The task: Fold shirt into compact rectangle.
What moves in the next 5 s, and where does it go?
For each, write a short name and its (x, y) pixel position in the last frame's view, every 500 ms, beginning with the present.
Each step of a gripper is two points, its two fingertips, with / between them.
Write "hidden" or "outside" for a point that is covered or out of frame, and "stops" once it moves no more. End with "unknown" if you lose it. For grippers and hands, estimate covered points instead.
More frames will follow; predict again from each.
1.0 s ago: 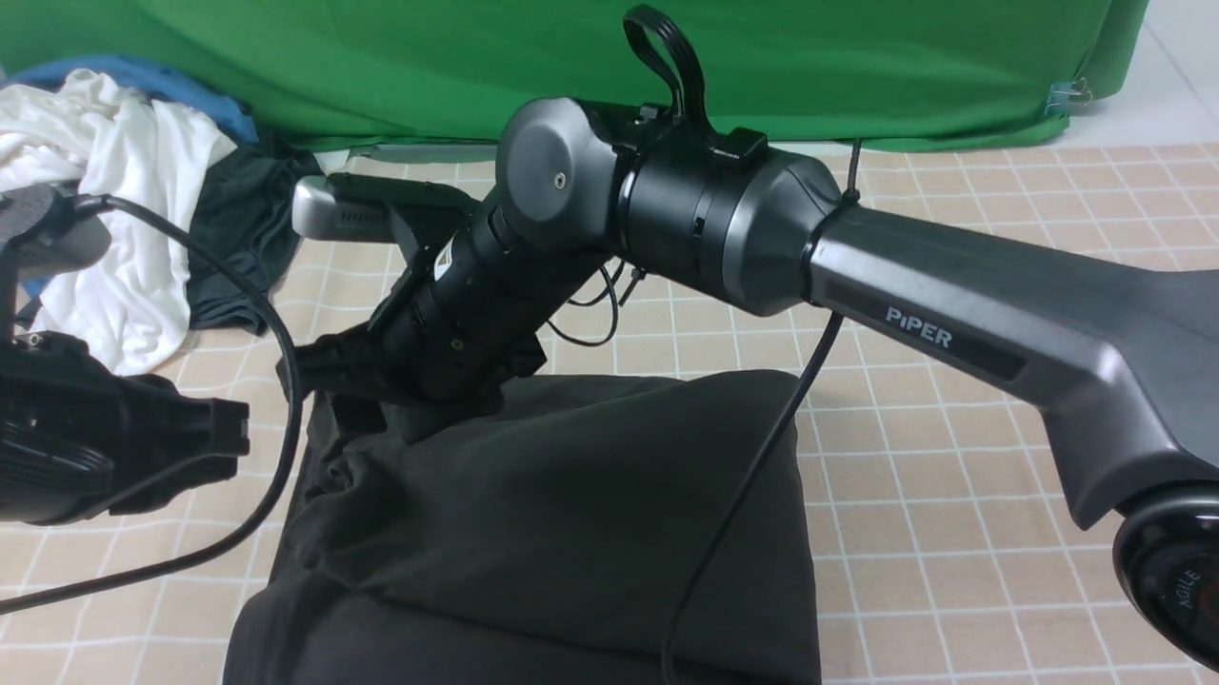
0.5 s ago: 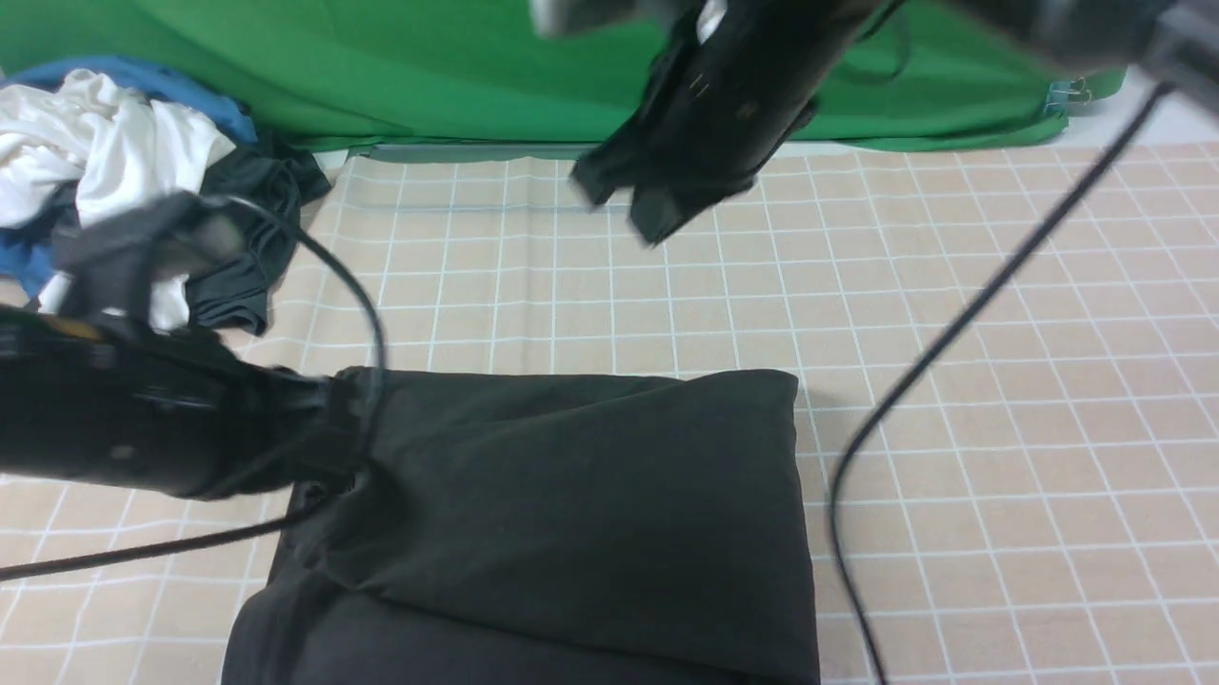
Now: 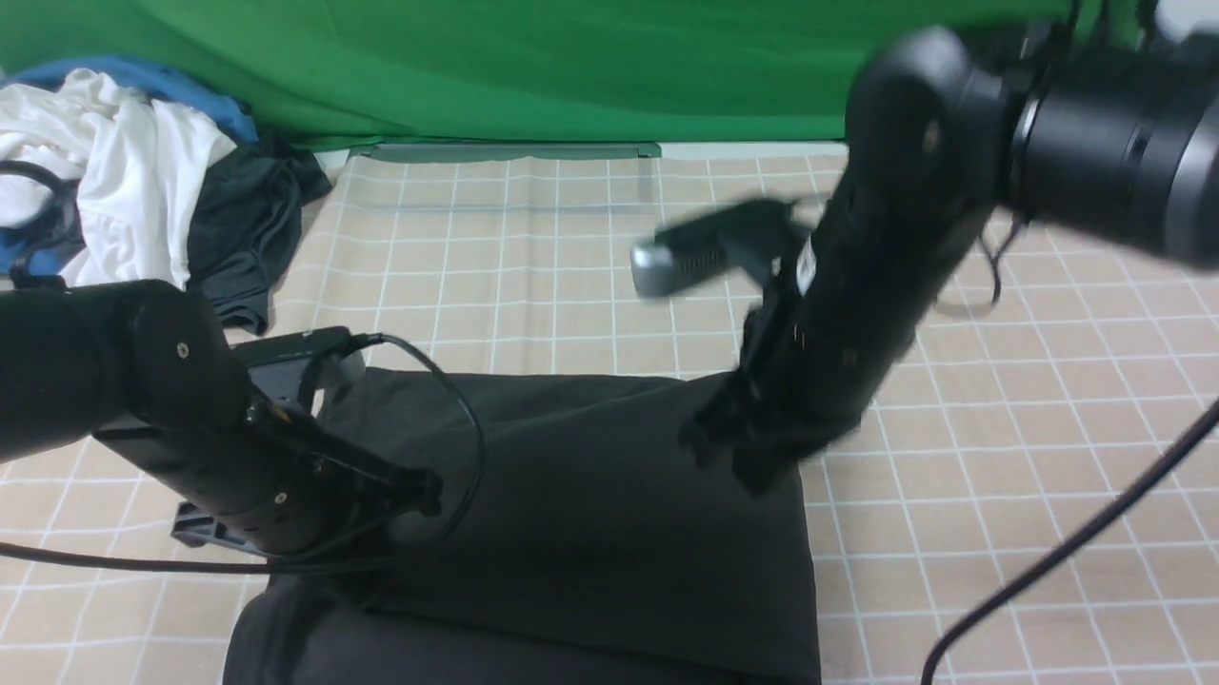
dark grey shirt: (545, 537) (545, 537) (545, 537) (545, 537) (545, 537) (545, 537) (552, 525) (659, 421) stops
robot's left gripper: (383, 561)/(386, 560) (329, 600)/(332, 600) (329, 510)/(332, 510) (329, 576)/(332, 576) (244, 492)/(248, 491) (208, 488)/(212, 488) (210, 484)/(213, 484) (219, 485)/(223, 485) (221, 473)/(225, 472) (221, 473)/(225, 473) (228, 435)/(232, 435)
robot's right gripper: (747, 471)/(752, 469) (803, 630)/(808, 627) (746, 580)/(751, 577) (774, 675)/(778, 671) (872, 365)/(887, 359) (731, 396)/(807, 373) (743, 396)/(758, 391) (822, 269)/(843, 268) (936, 143)/(943, 140) outside outside

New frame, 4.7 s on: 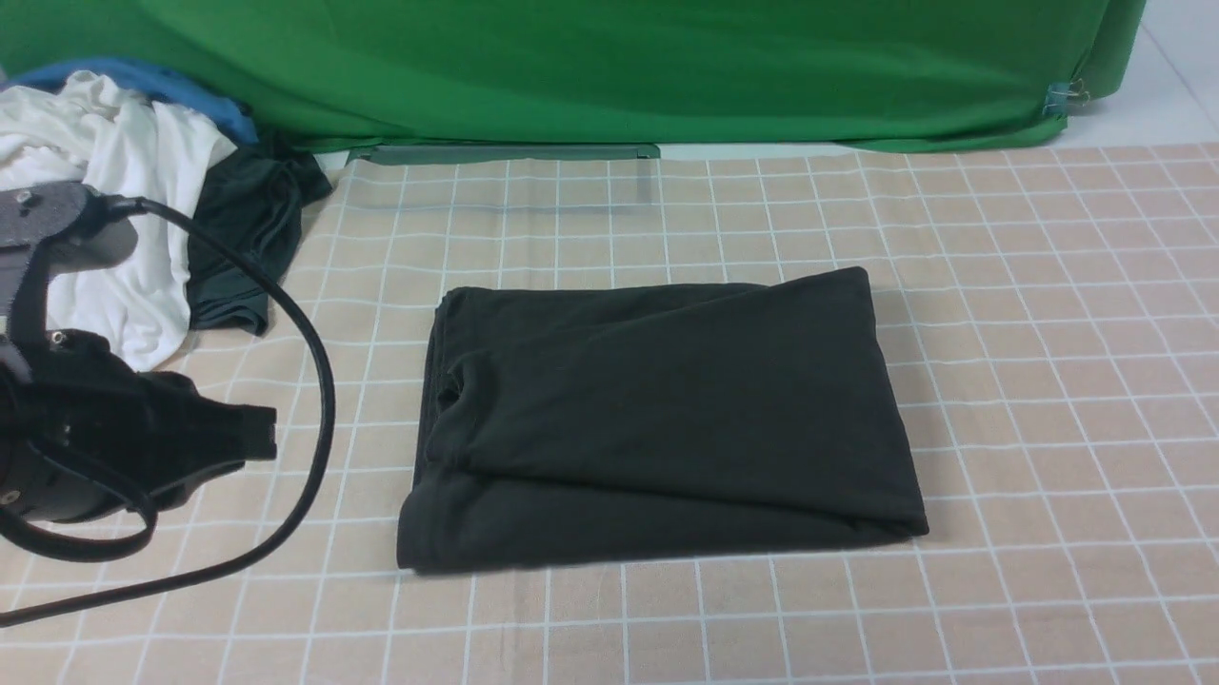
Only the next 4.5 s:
robot's left gripper: (227, 449)/(230, 449) (207, 428)/(211, 429) (103, 422)/(106, 423) (57, 410)/(62, 411) outside (53, 577)/(57, 577) stops

